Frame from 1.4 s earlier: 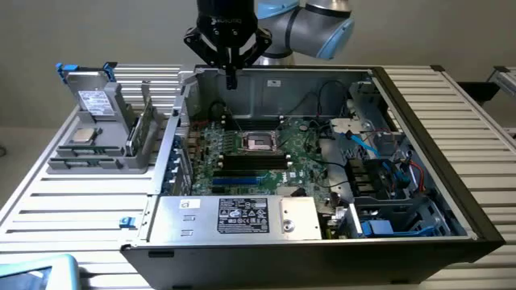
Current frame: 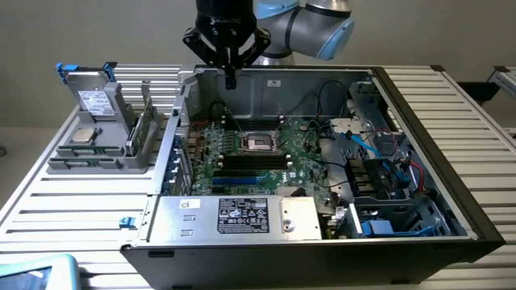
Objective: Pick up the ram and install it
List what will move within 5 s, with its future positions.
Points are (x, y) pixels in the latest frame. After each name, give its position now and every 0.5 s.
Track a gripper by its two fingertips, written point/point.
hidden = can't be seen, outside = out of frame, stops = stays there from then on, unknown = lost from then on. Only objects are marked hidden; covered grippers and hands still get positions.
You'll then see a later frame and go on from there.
gripper: (231, 89)/(231, 88) (218, 89)/(218, 88) (205, 89)/(205, 88) (192, 89)/(192, 88) (181, 89)/(182, 88) (167, 89)/(168, 88) (151, 89)/(153, 88) (140, 89)/(142, 88) (127, 89)/(129, 88) (113, 89)/(116, 88) (101, 90)/(104, 88)

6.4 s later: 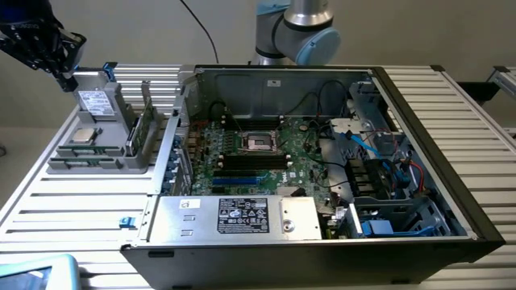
gripper: (69, 91)/(73, 89) (58, 90)/(62, 88) (49, 89)/(52, 87) (43, 88)/(46, 86) stops

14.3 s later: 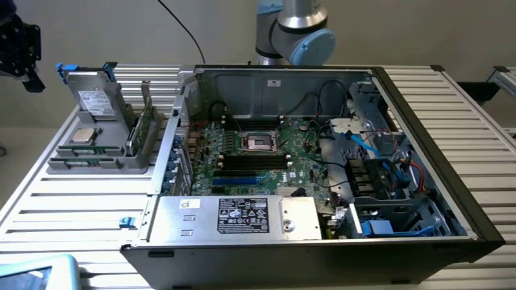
gripper: (36, 92)/(39, 89) (35, 94)/(42, 89) (34, 97)/(45, 88) (34, 99)/(48, 87) (38, 104)/(51, 91) (42, 108)/(55, 96) (46, 113)/(58, 100) (49, 118)/(61, 105) (53, 122)/(65, 109) (57, 126)/(69, 114) (60, 131)/(72, 118)

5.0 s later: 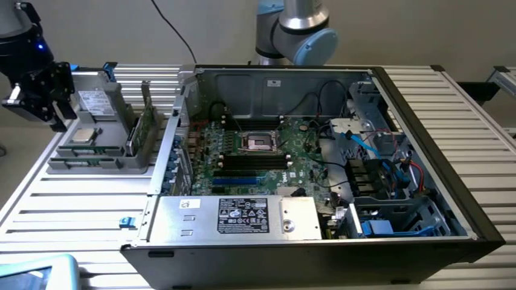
gripper: (60, 131)/(72, 118) (65, 137)/(77, 124) (69, 141)/(80, 128) (71, 145)/(82, 132) (73, 148)/(84, 135) (76, 152)/(86, 138) (78, 155)/(88, 142) (81, 157)/(90, 144) (85, 161)/(94, 148) (88, 164)/(97, 151) (88, 164)/(97, 151)

